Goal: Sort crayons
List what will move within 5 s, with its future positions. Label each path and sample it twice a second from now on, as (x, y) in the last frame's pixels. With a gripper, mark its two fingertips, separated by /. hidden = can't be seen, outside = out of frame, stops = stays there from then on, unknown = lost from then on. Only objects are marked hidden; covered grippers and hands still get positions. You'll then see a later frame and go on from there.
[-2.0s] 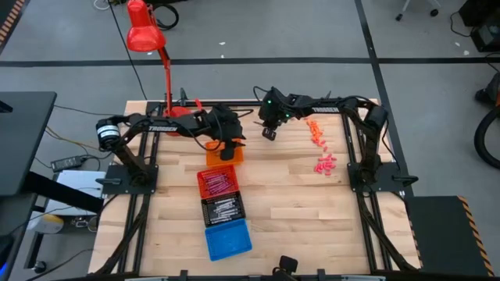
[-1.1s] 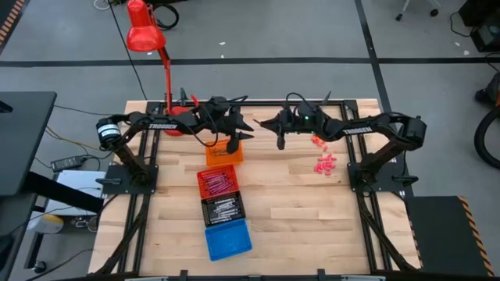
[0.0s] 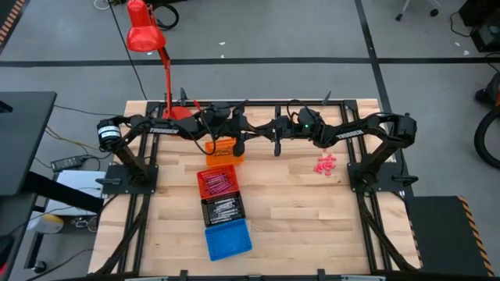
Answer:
robot's left gripper: (260, 131)/(261, 135) (258, 133)/(258, 135) (236, 138)/(236, 140) (216, 150)/(216, 151) (218, 169)/(218, 171) (220, 174)/(220, 176) (225, 189)/(225, 191) (225, 228)/(225, 231) (223, 242)/(224, 244) (219, 237)/(221, 244) (227, 193)/(227, 202)
robot's right gripper: (254, 131)/(254, 130) (255, 132)/(255, 127) (268, 131)/(269, 126) (267, 135)/(269, 130) (268, 136)/(269, 131) (268, 146)/(269, 141) (267, 148)/(267, 143) (268, 151)/(269, 146) (269, 159)/(269, 153) stops

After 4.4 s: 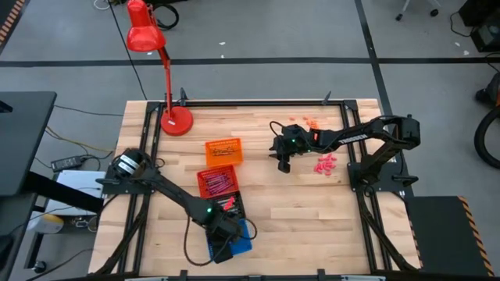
robot's left gripper: (220, 242)/(222, 248) (225, 203)/(225, 211) (218, 173)/(218, 180) (223, 159)/(222, 166) (223, 156)/(223, 163) (222, 169)/(223, 175) (215, 171)/(216, 177) (217, 170)/(218, 176) (217, 172)/(218, 178) (216, 175)/(217, 179) (220, 175)/(221, 178)
robot's right gripper: (269, 156)/(269, 151) (269, 156)/(269, 150) (265, 136)/(266, 130) (266, 109)/(268, 102) (272, 97)/(274, 90) (275, 88)/(278, 82) (286, 80)/(290, 73) (284, 83)/(288, 76) (282, 84)/(286, 77) stops

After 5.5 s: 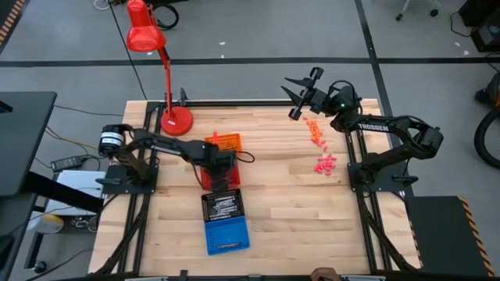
robot's left gripper: (221, 171)/(222, 174) (219, 170)/(220, 172) (218, 173)/(218, 176) (218, 172)/(218, 175) (216, 173)/(217, 176) (216, 171)/(218, 177) (217, 174)/(218, 175) (220, 173)/(220, 174) (221, 172)/(221, 174) (223, 172)/(224, 173) (229, 198)/(230, 199)

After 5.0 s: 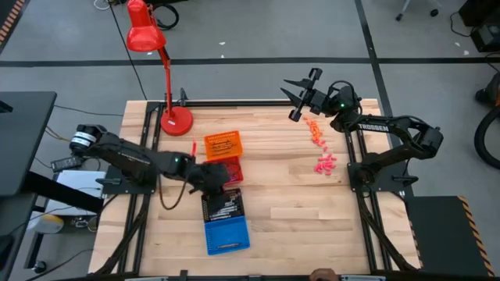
brown crayon: hidden (233, 235) (230, 239) hidden (223, 232) stops
robot's left gripper: (229, 198)/(230, 199) (232, 230)/(232, 231) (230, 236)/(231, 237) (228, 237)/(230, 240) (228, 209)/(229, 210) (223, 156)/(223, 158) (227, 115)/(228, 116) (216, 103)/(217, 104) (216, 114)/(217, 114) (209, 112)/(210, 114) (208, 127)/(209, 128)
robot's right gripper: (281, 87)/(284, 80) (281, 86)/(285, 79) (281, 86)/(285, 79) (279, 90)/(282, 83) (278, 93)/(280, 86) (288, 73)/(292, 67) (285, 65)/(288, 61) (317, 41)/(320, 38) (318, 47)/(320, 45) (333, 53)/(335, 51) (326, 87)/(327, 86)

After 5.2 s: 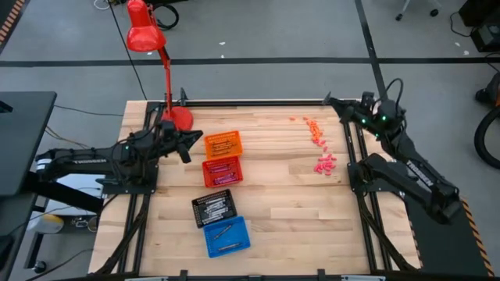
robot's left gripper: (202, 131)/(203, 132) (201, 140)/(201, 141) (200, 141)/(201, 143) (200, 141)/(201, 142) (200, 141)/(201, 142) (200, 141)/(201, 142) (200, 141)/(201, 142) (200, 141)/(201, 142) (200, 141)/(201, 142) (200, 141)/(201, 142) (197, 147)/(197, 149)
robot's right gripper: (328, 98)/(329, 97) (324, 109)/(324, 110) (323, 110)/(324, 110) (323, 113)/(323, 112) (318, 118)/(319, 115) (315, 127)/(316, 123) (314, 130)/(315, 127) stops

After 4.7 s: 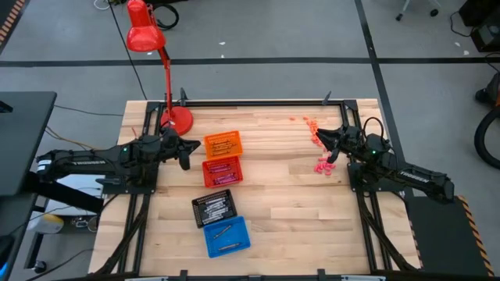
robot's left gripper: (200, 142)/(201, 143) (196, 152)/(196, 154) stops

